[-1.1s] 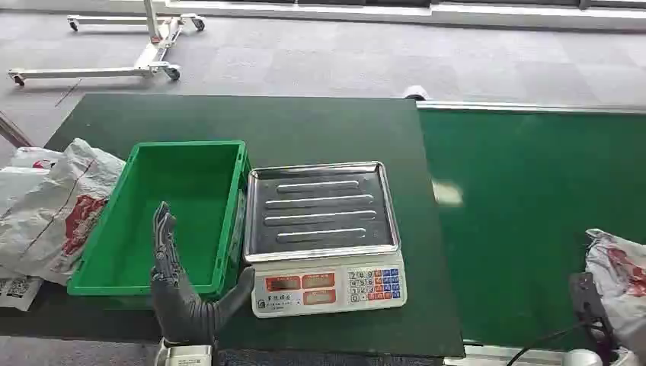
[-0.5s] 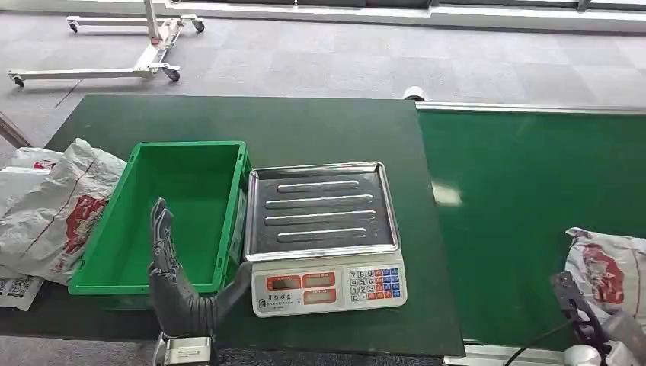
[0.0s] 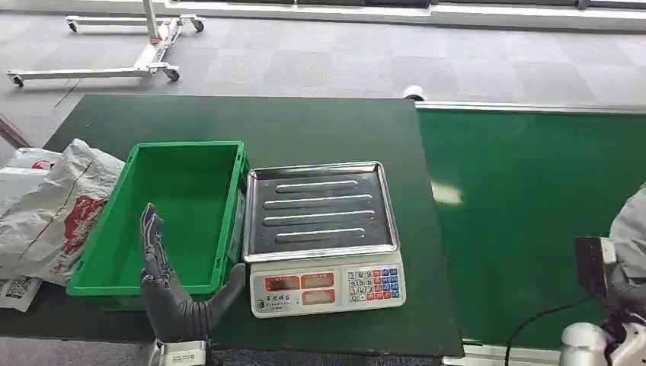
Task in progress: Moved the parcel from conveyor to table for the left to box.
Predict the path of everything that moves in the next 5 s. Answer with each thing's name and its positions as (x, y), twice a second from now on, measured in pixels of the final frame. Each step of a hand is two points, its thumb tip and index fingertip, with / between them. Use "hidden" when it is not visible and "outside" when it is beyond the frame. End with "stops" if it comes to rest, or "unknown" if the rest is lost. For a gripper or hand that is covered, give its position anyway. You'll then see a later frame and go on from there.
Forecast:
grey plastic parcel with red print: (637, 238) (643, 210) (355, 140) (314, 161) (277, 217) (284, 231) (286, 235) (289, 231) (236, 207) (188, 193) (168, 190)
left robot hand: (240, 267)/(150, 206) (237, 260)/(142, 203) (240, 255)/(147, 197) (235, 261)/(138, 206) (233, 266)/(136, 210) (249, 269)/(168, 208) (299, 293)/(289, 233) (311, 293)/(329, 253) (260, 239)/(262, 213) (214, 202)/(186, 177) (191, 187)/(133, 163)
right robot hand: outside outside (352, 216)/(354, 189) (329, 221)/(332, 191) (325, 222)/(343, 163) (440, 229)/(491, 185) (620, 217)/(644, 264) (643, 201)/(644, 272) (641, 192)/(644, 264) (640, 187)/(644, 259) (639, 183)/(644, 255)

